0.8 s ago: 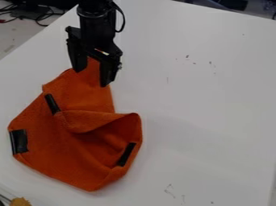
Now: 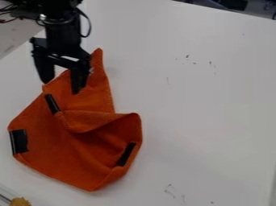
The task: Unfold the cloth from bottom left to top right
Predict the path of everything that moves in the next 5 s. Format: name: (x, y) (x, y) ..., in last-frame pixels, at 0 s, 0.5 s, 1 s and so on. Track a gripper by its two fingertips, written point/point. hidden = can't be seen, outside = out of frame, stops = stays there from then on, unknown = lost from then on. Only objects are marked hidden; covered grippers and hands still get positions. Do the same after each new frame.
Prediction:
orange cloth with black tape: (77, 129) (77, 129) (77, 129) (77, 129) (79, 128) (85, 125) (91, 123) (95, 122) (99, 120) (103, 117) (106, 117)
black robot gripper: (47, 83)/(76, 93) (44, 94)/(68, 101) (42, 105)/(61, 110) (41, 114)/(54, 116) (62, 110)/(68, 111) (101, 99)/(106, 100) (140, 89)/(145, 90) (162, 84)/(166, 86) (168, 80)/(173, 81) (171, 77)/(176, 78) (166, 77)/(184, 83)

